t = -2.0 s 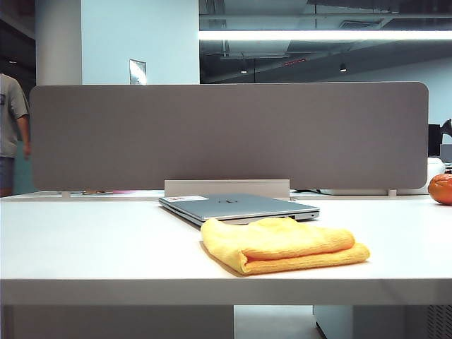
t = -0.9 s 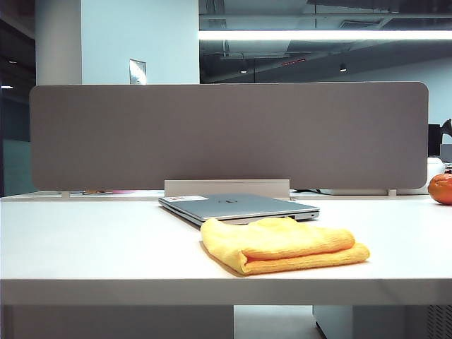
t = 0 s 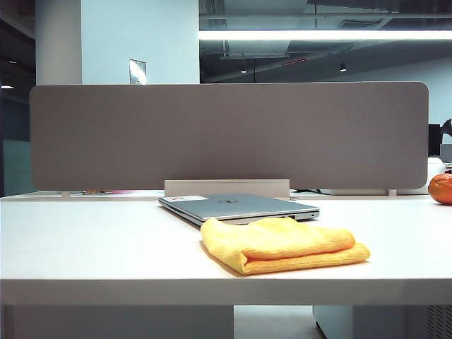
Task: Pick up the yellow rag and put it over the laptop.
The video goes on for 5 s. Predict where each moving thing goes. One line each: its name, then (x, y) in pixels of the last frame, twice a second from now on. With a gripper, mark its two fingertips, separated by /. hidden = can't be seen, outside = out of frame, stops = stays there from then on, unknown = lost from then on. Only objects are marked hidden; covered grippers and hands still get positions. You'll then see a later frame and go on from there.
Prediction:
yellow rag: (281, 246) (281, 246) (281, 246) (281, 246) (281, 246) (281, 246) (281, 246) (277, 245) (257, 204) (241, 153) (224, 130)
robot's right gripper: outside (450, 82)/outside (382, 106)/(400, 119) (327, 181)/(366, 204) (317, 221)/(364, 245) (319, 218)/(367, 237) (314, 231)/(361, 251) (325, 248)/(341, 254) (277, 169)/(279, 170) (248, 72)/(249, 73) (228, 87)/(229, 88)

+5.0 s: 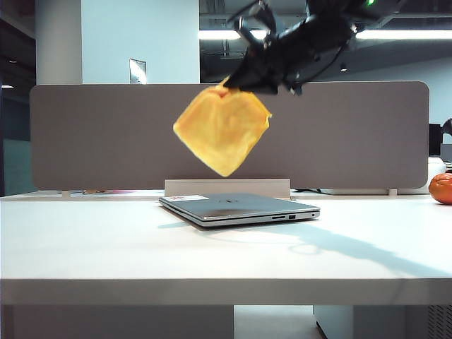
yellow rag: (223, 129) (228, 159) (237, 186) (239, 192) (239, 194) (238, 198) stops
robot's right gripper: (227, 90)/(229, 92) (221, 121)/(223, 122) (242, 172)/(243, 172) (231, 179)/(261, 192) (247, 163)/(280, 173) (305, 159)/(305, 159) (324, 129)/(325, 129) (367, 99)/(368, 100) (410, 60)/(411, 61) (443, 11)/(445, 12) outside

